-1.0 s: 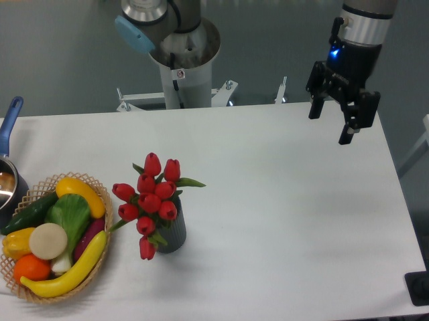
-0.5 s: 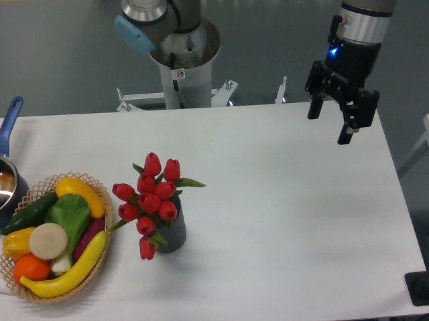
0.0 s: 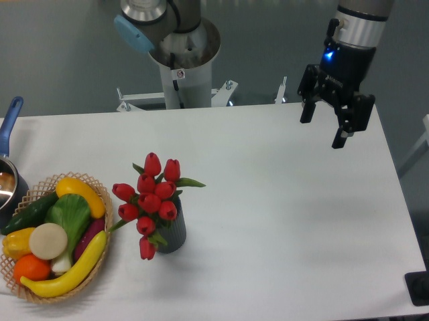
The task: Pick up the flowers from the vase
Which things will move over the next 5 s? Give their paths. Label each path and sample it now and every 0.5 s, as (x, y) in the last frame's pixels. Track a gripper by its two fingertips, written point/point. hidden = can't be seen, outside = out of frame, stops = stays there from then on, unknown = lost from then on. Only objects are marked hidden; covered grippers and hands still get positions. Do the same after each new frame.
gripper: (335, 146)/(304, 123) (323, 155)/(294, 130) (318, 159)/(288, 134) (300, 168)/(266, 145) (274, 180)/(239, 156) (234, 190)/(201, 162) (221, 193)/(190, 164) (201, 206)/(174, 175) (189, 210)/(164, 178) (183, 212)/(158, 180) (173, 215)/(149, 182)

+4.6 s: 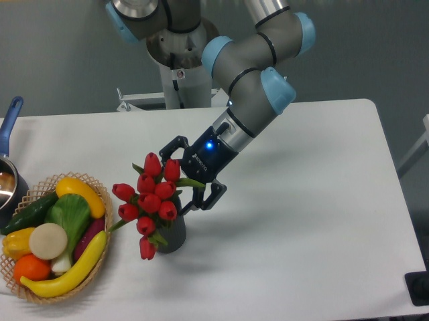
red tulip bouquet: (153, 203) (153, 203) (153, 203) (152, 203) (146, 199) (148, 200) (152, 198) (158, 191) (166, 179) (191, 160) (220, 142)
dark gray ribbed vase: (162, 219) (162, 219) (162, 219) (162, 219) (156, 214) stops
gripper: (180, 212)/(156, 180) (173, 216)/(149, 183) (167, 219)/(145, 186) (163, 220)/(144, 189) (156, 215)/(144, 197) (154, 213)/(144, 198) (156, 210)/(147, 197) (155, 205)/(145, 191) (157, 193)/(145, 178) (176, 180)/(162, 164) (204, 166)/(188, 149)

